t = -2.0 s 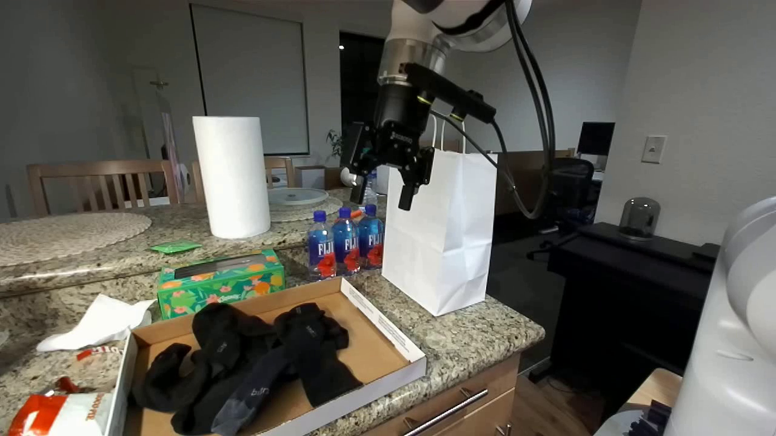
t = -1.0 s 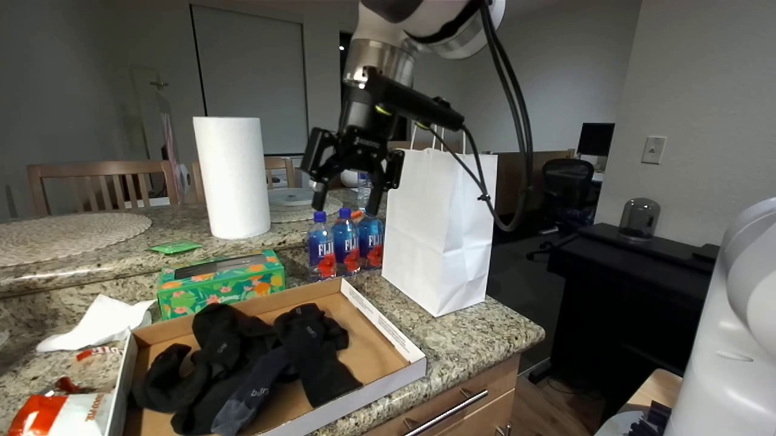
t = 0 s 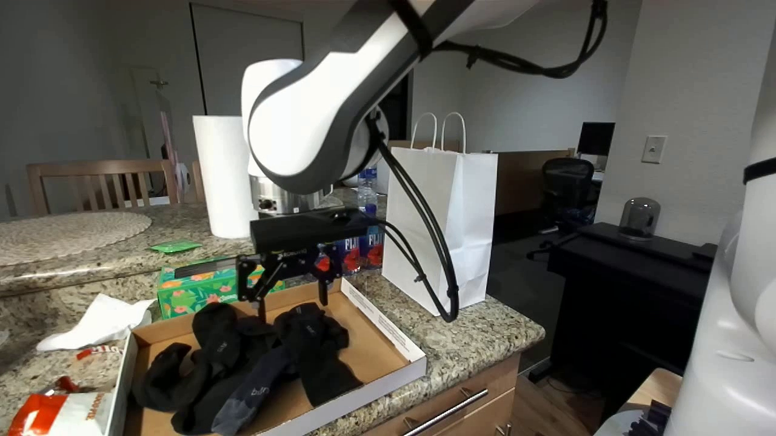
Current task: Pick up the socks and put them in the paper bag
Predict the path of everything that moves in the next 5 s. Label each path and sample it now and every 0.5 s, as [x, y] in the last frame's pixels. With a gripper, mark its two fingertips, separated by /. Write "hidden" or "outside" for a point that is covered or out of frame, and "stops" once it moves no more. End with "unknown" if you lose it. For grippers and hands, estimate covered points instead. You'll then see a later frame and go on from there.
black socks: [276, 378] [277, 377] [278, 377] [279, 374] [276, 343] [274, 311] [292, 206] [311, 95] [360, 42] [406, 62] [425, 70]
gripper: [323, 302]/[267, 318] [314, 332]/[261, 351] [316, 352]/[271, 371] [306, 351]/[286, 359] [310, 343]/[298, 348] [289, 283]/[276, 286] [284, 167]/[270, 167] [312, 57]/[298, 54] [380, 13]/[369, 10] [419, 47]/[411, 44] [440, 47]/[433, 45]

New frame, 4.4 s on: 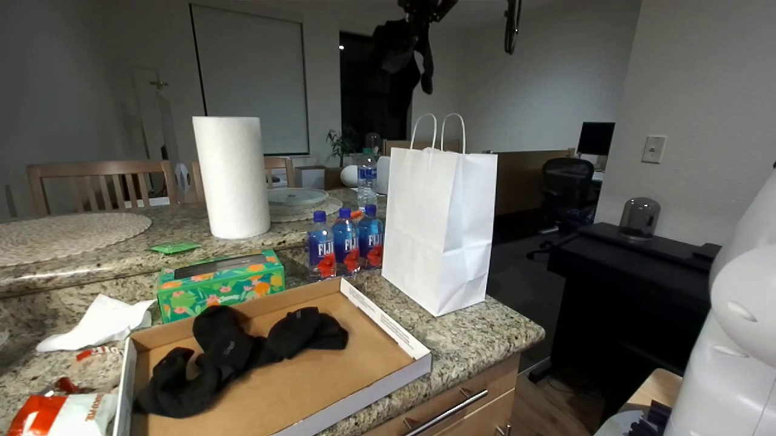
black socks: [401, 59] [423, 70] [433, 70] [438, 67] [436, 83] [421, 105] [421, 128] [419, 135] [418, 140] [409, 143] [396, 147]
gripper: [415, 41]/[407, 38] [436, 48]/[429, 45] [446, 52]/[439, 50] [453, 44]/[446, 42] [446, 64]/[438, 62] [431, 83]/[424, 82] [430, 114]/[423, 113] [438, 135]/[431, 134] [442, 140]/[432, 138] [449, 136]/[426, 131] [451, 132]/[424, 126]

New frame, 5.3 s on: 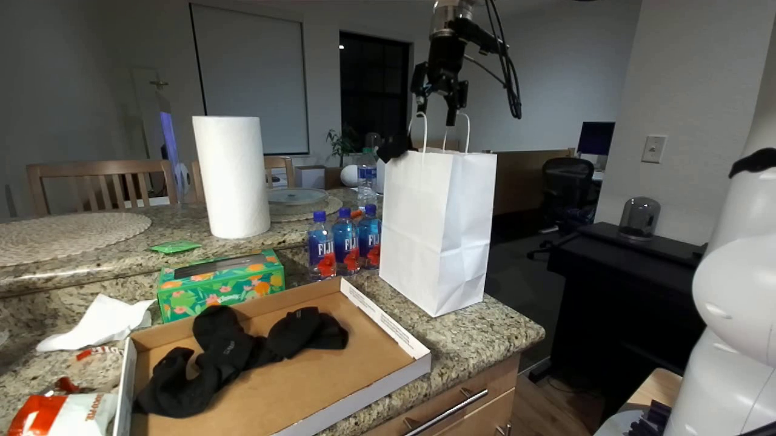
black socks: [395, 147] [396, 146] [397, 145] [399, 145] [400, 145] [402, 145] [404, 144] [405, 140] [405, 135] stops
gripper: [449, 126]/[422, 118] [431, 77]/[403, 59] [383, 85]/[354, 67] [353, 138]/[320, 143] [369, 157]/[339, 176] [388, 159]/[361, 184] [392, 156]/[366, 183] [389, 143]/[360, 168] [392, 127]/[360, 148] [404, 116]/[371, 134] [422, 112]/[387, 127]

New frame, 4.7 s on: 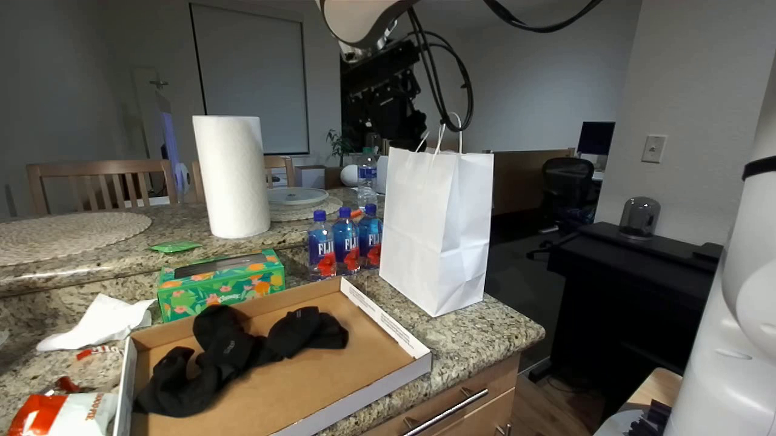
gripper: [412, 114]/[378, 131] [430, 111]/[395, 126] [419, 112]/[384, 124] [373, 119]/[336, 123] [374, 160]/[340, 175] [379, 168]/[348, 187] [388, 159]/[358, 179] [398, 153]/[368, 173] [398, 142]/[366, 161] [406, 131]/[374, 150] [398, 139]/[366, 159]

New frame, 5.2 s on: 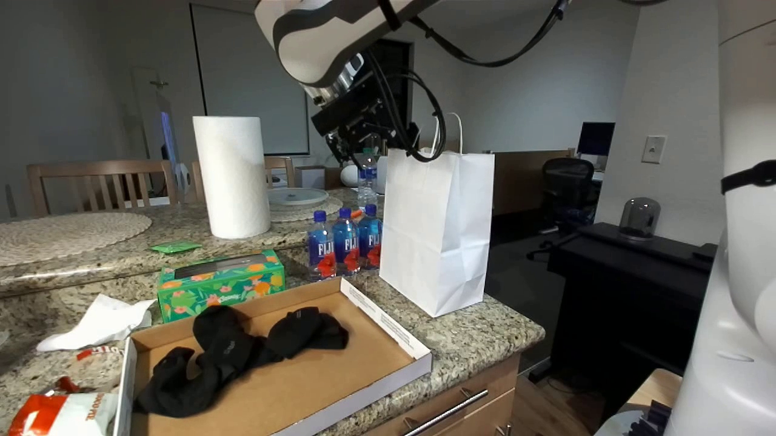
gripper: [394, 146]/[363, 167] [401, 160]/[372, 182] [405, 146]/[374, 166] [415, 127]/[381, 145] [400, 132]/[365, 146] [373, 149]/[338, 162] [384, 164]/[352, 179] [389, 155]/[357, 171] [388, 142]/[355, 156] [394, 139]/[361, 153] [408, 140]/[374, 153]

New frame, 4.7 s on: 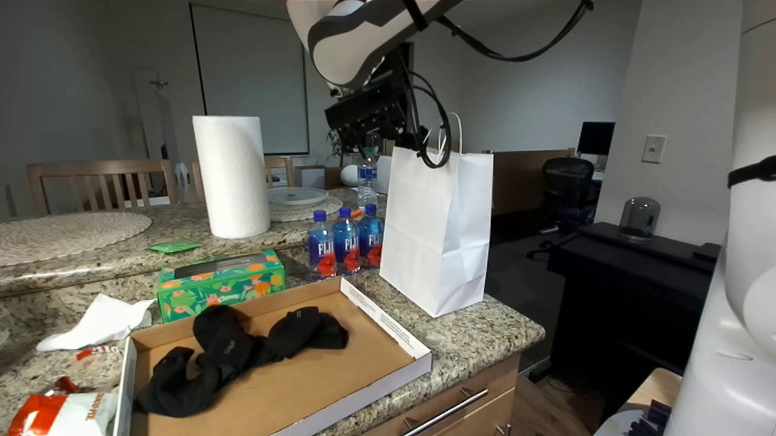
gripper: [400, 142]/[367, 156] [415, 132]/[380, 144] [424, 129]/[388, 140] [424, 140]/[388, 149] [410, 138]/[374, 142] [398, 141]/[361, 144] [393, 134]/[355, 137] [393, 131]/[354, 133] [395, 143]/[358, 147] [380, 135]/[342, 137] [351, 124]/[311, 121]

